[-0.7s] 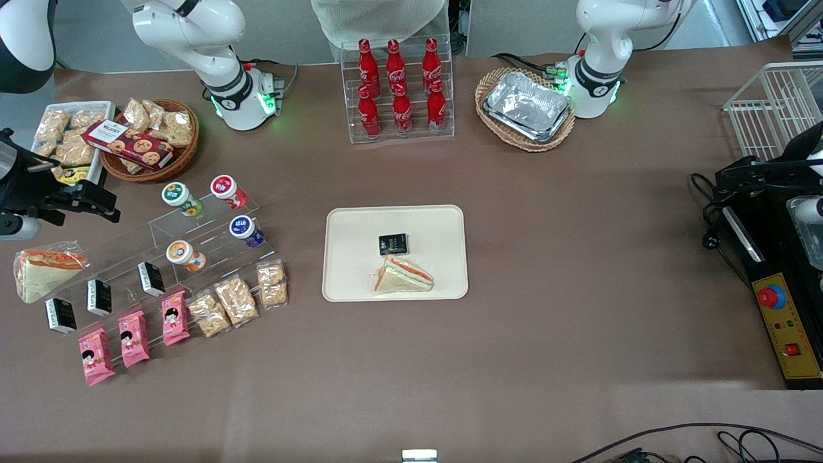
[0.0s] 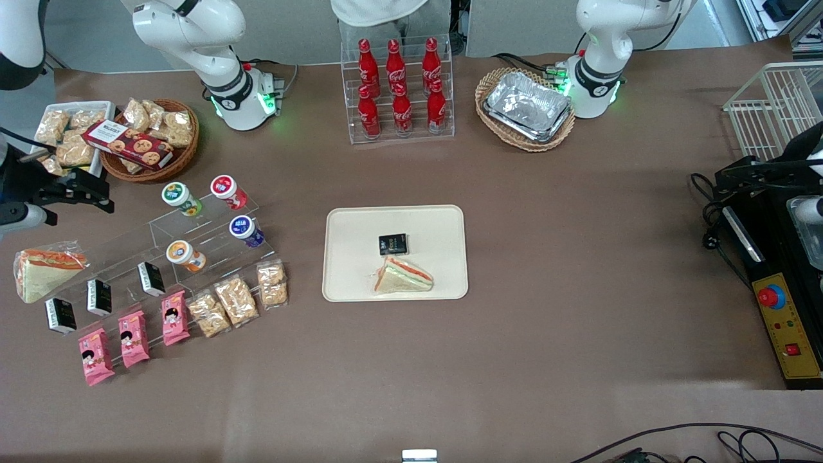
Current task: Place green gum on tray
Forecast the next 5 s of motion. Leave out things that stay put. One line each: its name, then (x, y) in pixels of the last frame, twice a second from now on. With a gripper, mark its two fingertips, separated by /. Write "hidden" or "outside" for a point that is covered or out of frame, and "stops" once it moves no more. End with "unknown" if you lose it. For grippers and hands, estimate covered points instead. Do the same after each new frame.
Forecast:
green gum bottle: (181, 198) (181, 198) (181, 198) (181, 198) (181, 198) (181, 198) (181, 199) (170, 201) (141, 198) (118, 189) (147, 191)
gripper: (60, 219)/(112, 208) (55, 191)/(104, 178) (90, 189)/(134, 178) (123, 201)/(163, 191) (142, 203)/(179, 194) (153, 201)/(188, 194) (158, 202)/(187, 195) (162, 202)/(184, 198) (126, 198)/(151, 192) (71, 181)/(100, 174) (125, 186)/(154, 183)

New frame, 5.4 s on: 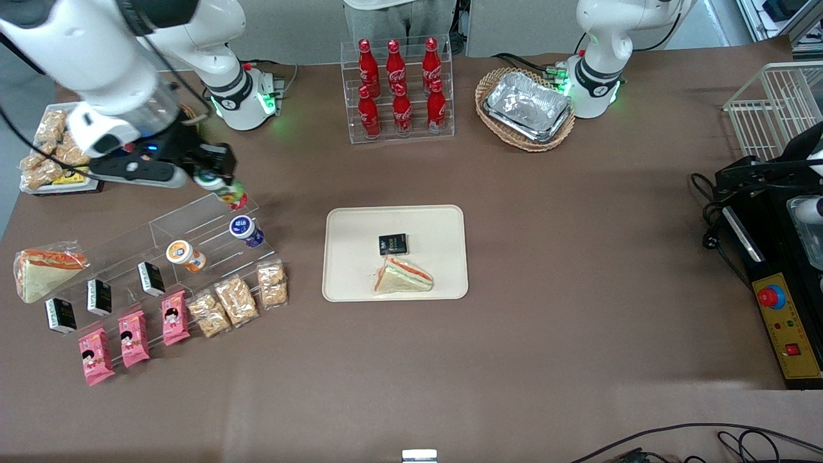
green gum bottle: (224, 189) (276, 193) (309, 210) (336, 224) (346, 231) stops
gripper: (199, 179)/(227, 181) (260, 184)/(286, 190) (308, 209)/(330, 215) (322, 220)/(342, 227) (334, 227)/(352, 235) (338, 230)/(356, 238) (333, 226)/(361, 239) (331, 228)/(360, 241) (313, 209)/(349, 222) (270, 188)/(314, 197) (169, 209)/(218, 211)

